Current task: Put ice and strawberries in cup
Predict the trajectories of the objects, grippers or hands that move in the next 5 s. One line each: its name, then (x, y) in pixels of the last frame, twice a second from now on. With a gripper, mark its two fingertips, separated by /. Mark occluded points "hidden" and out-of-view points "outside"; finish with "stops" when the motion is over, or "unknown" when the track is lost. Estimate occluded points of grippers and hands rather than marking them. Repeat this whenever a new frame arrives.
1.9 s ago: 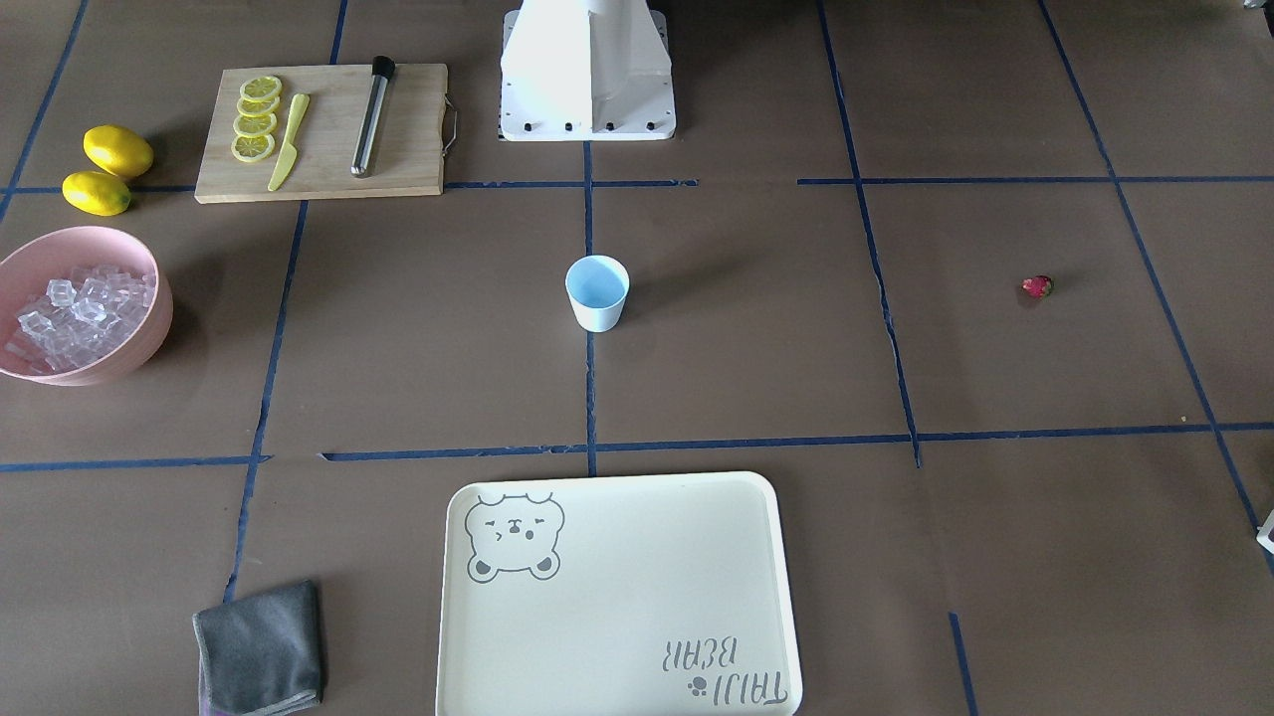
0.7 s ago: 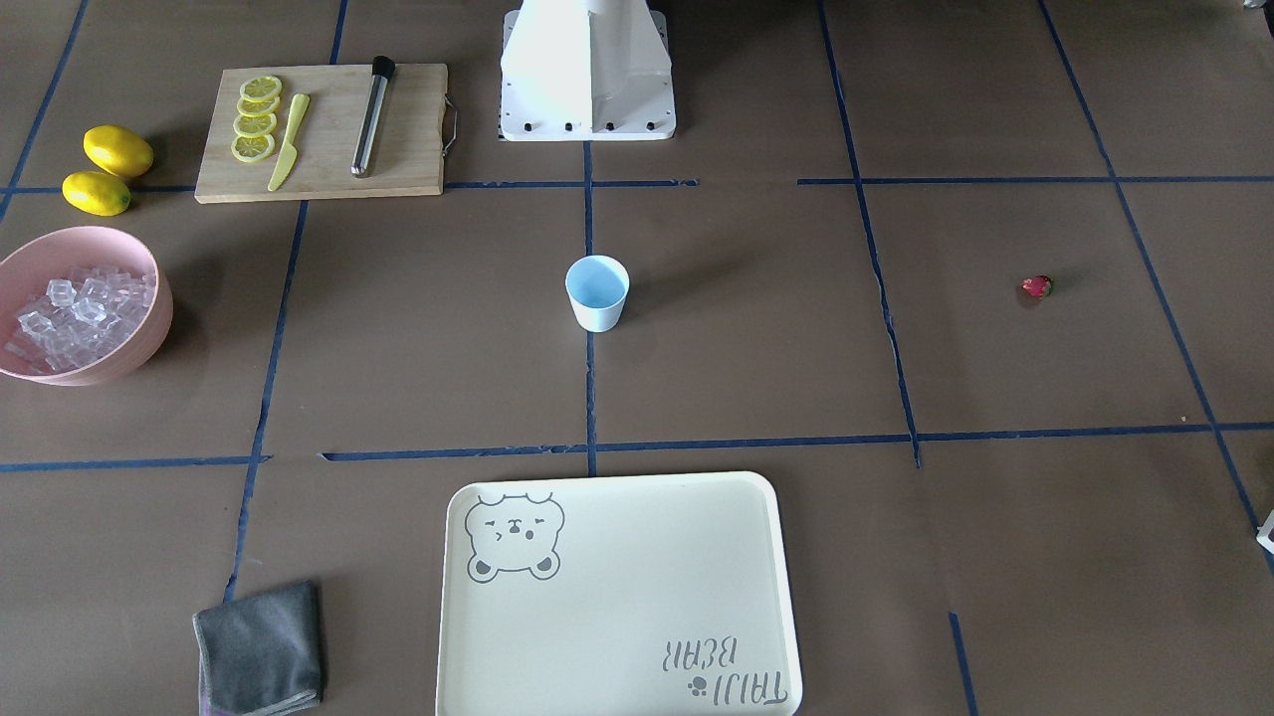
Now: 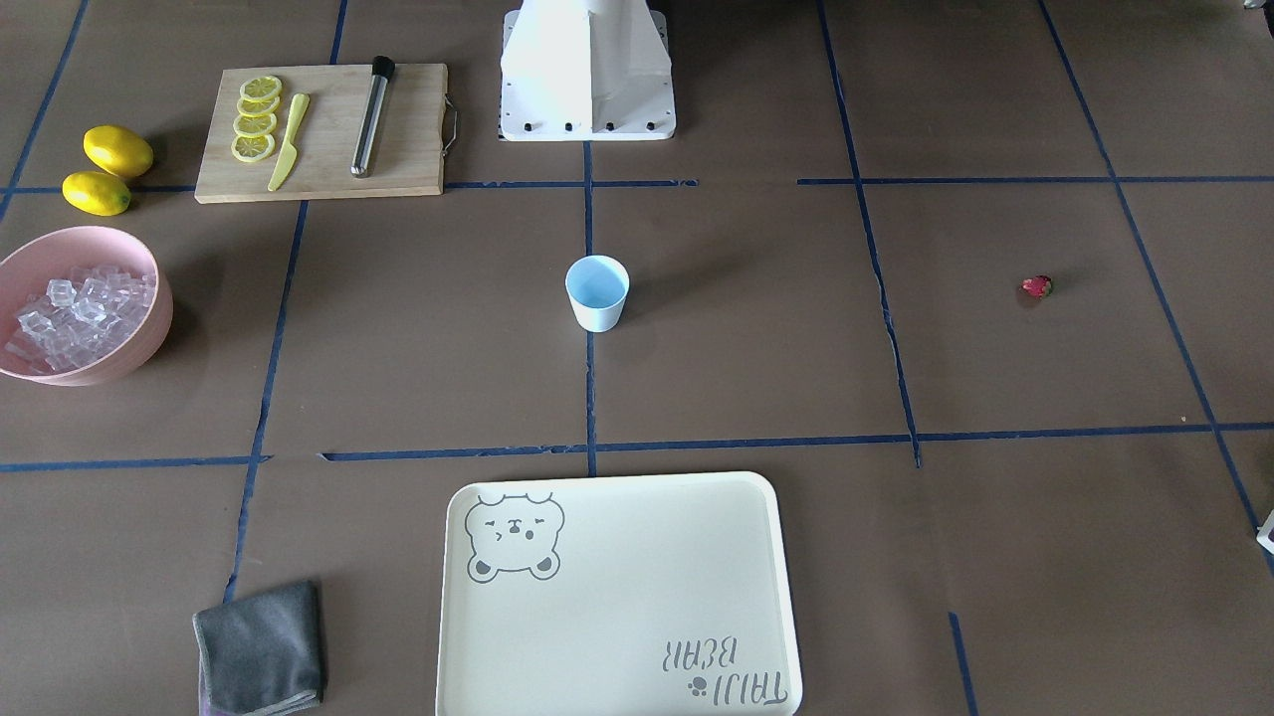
robot's right gripper: outside outside outside outside (38, 313)/outside (46, 320)/outside (51, 321)/(2, 341) (64, 318)/(17, 338) (64, 315)/(18, 335) (62, 315)/(16, 334) (52, 321)/(29, 331)

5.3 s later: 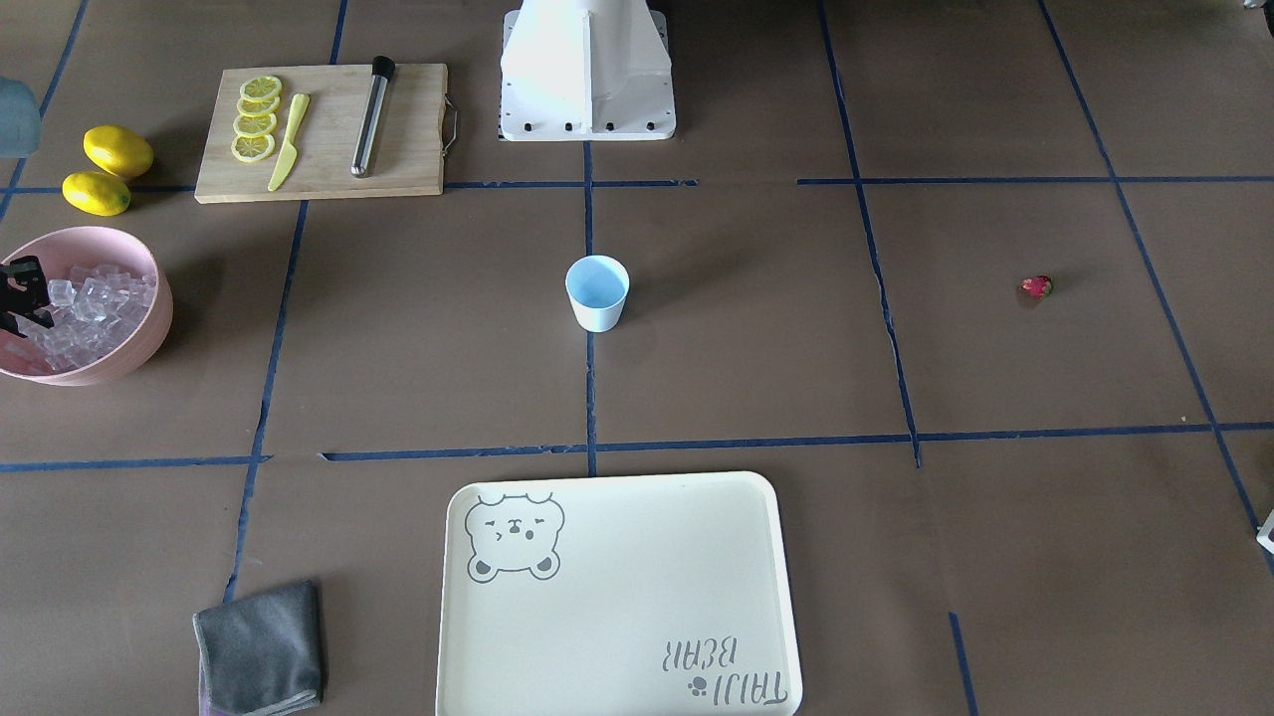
clear ice cube: (34, 324) (68, 298) (102, 272) (248, 256) (437, 255) (512, 263) (586, 270) (594, 287) (593, 302) stops
robot's right gripper: (50, 322)/(31, 329) (25, 288)/(5, 296) (51, 260)/(29, 269) (279, 244)/(258, 253) (491, 272)/(472, 278) (579, 273)/(561, 277) (607, 271)/(590, 276) (622, 265)/(584, 275) (637, 249)/(563, 268) (566, 206)/(483, 223) (392, 213)/(303, 232)

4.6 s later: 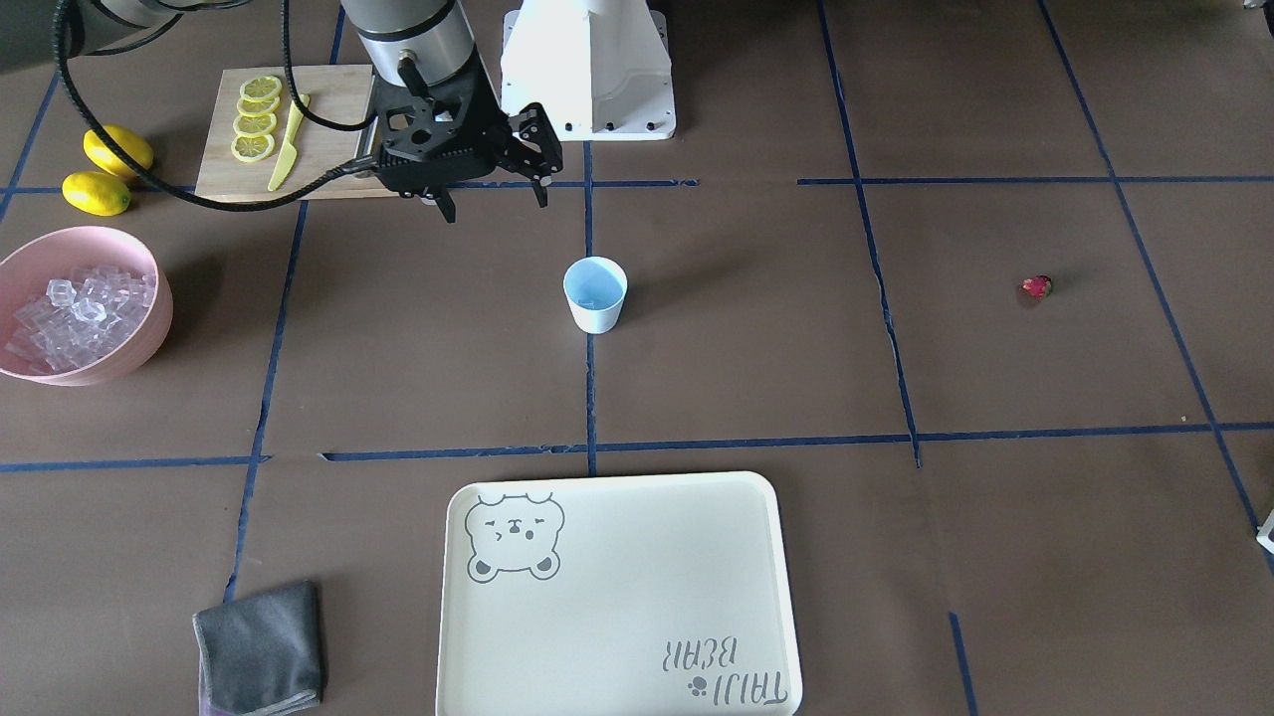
clear ice cube: (62, 292) (62, 292) (62, 292) (62, 292) (62, 292) (62, 292) (62, 292) (64, 291) (66, 290) (58, 280) (49, 268)
robot's right gripper: (545, 205)/(460, 220) (359, 216)/(269, 236) (172, 211)/(77, 235) (82, 226)/outside (73, 263)/outside (87, 270)/(3, 297) (94, 278)/(21, 302) (95, 280)/(32, 301) (90, 283)/(41, 300) (86, 286)/(49, 299) (75, 287)/(55, 294)

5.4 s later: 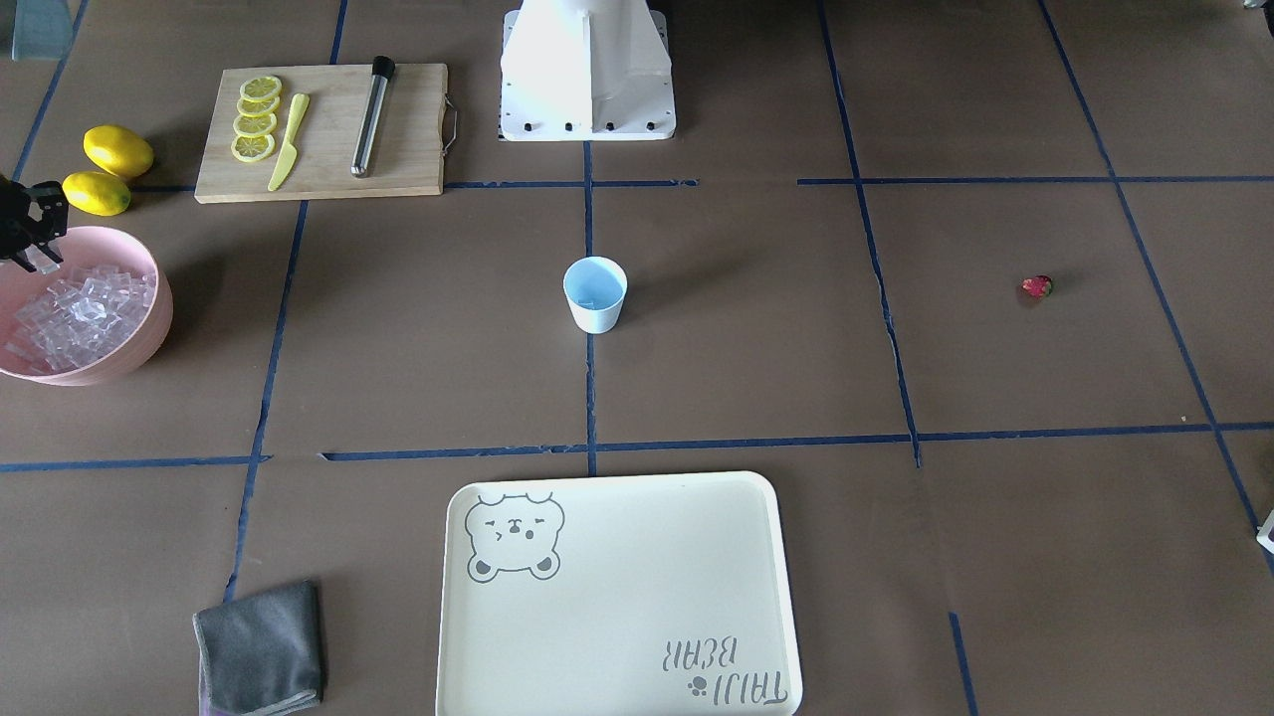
clear ice cube: (42, 259) (168, 251) (295, 244) (422, 241) (548, 253) (581, 273) (596, 296) stops
robot's right gripper: (58, 255)/(37, 263) (56, 225)/(34, 232) (206, 242)/(185, 250) (445, 237)/(426, 242) (572, 252)/(553, 256) (607, 274)/(589, 278) (627, 262)/(564, 274) (483, 252)/(401, 270) (270, 263)/(178, 292) (113, 263)/(21, 303) (89, 292)/(6, 333)

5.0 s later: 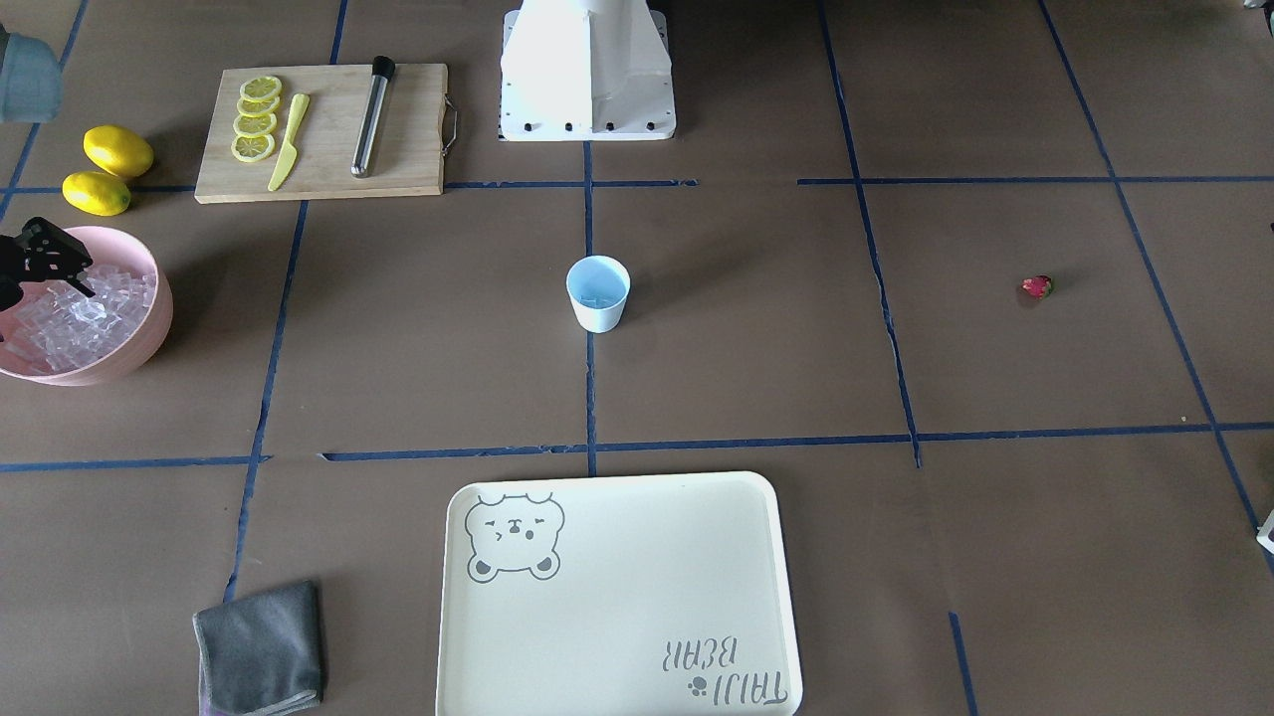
clear ice cube: (88, 310) (88, 310) (88, 310) (88, 310) (90, 309) (91, 309) (88, 299) (83, 286) (82, 270) (104, 241) (230, 219)
robot's left gripper: outside outside outside outside outside outside outside outside outside/(1262, 231) (1219, 236)/(1148, 239) (1150, 244)/(1082, 253)
robot's right gripper: (89, 292)/(6, 333) (108, 301)/(32, 339) (125, 296)/(57, 329) (125, 290)/(63, 318) (123, 295)/(74, 318) (122, 299)/(74, 321) (112, 304)/(86, 316) (107, 303)/(89, 311) (97, 264)/(77, 273) (117, 242)/(96, 250) (226, 222)/(206, 229)

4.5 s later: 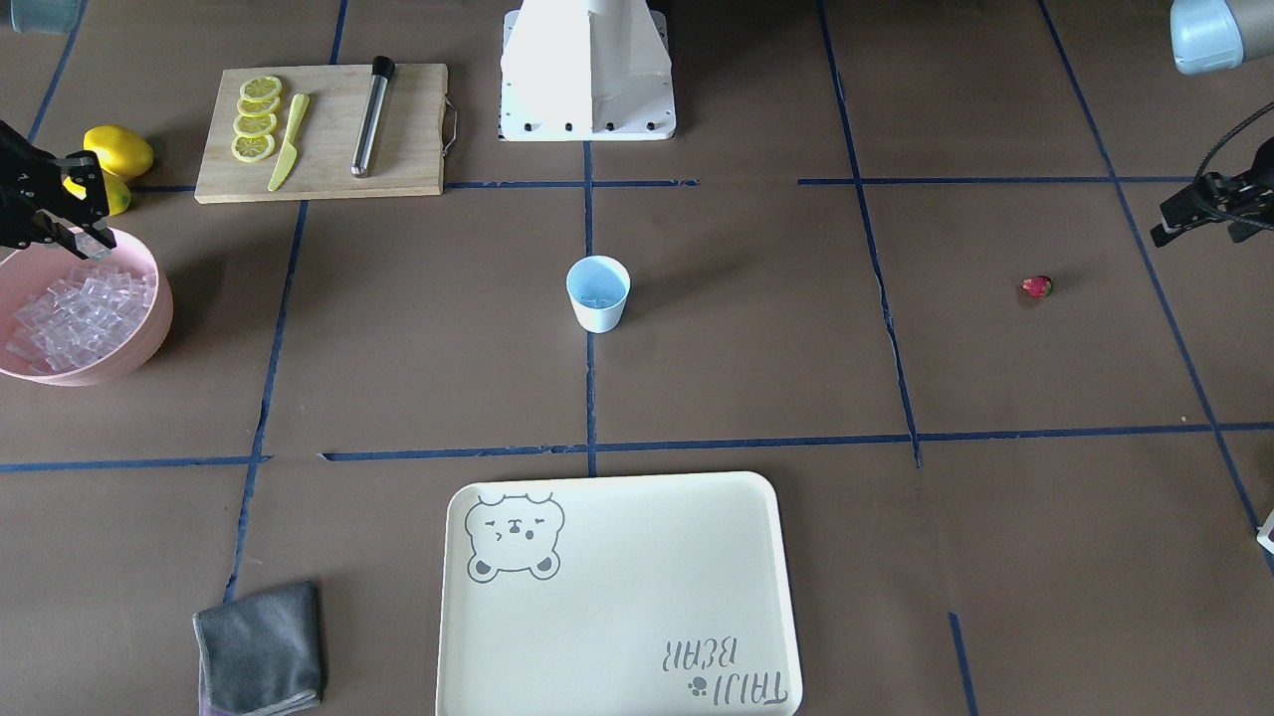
clear ice cube: (92, 243) (218, 221) (359, 208) (497, 209) (584, 244) (599, 263) (598, 278) (597, 293) stops
robot's left gripper: (1231, 236)/(1159, 238) (1154, 243)/(1086, 252) (1136, 247)/(1068, 257) (1137, 250)/(1069, 260) (1138, 251)/(1070, 261) (1137, 251)/(1069, 261) (1137, 252)/(1069, 261) (1136, 252)/(1068, 262) (1119, 260)/(1051, 270) (1098, 284)/(1036, 293) (1087, 280)/(1026, 289)
robot's right gripper: (112, 242)/(92, 251) (209, 225)/(188, 232) (403, 202)/(383, 208) (515, 215)/(496, 219) (602, 255)/(584, 259) (620, 273)/(603, 277) (613, 277)/(594, 280) (636, 266)/(573, 278) (566, 250)/(486, 265) (436, 256)/(349, 278) (327, 275)/(235, 302)

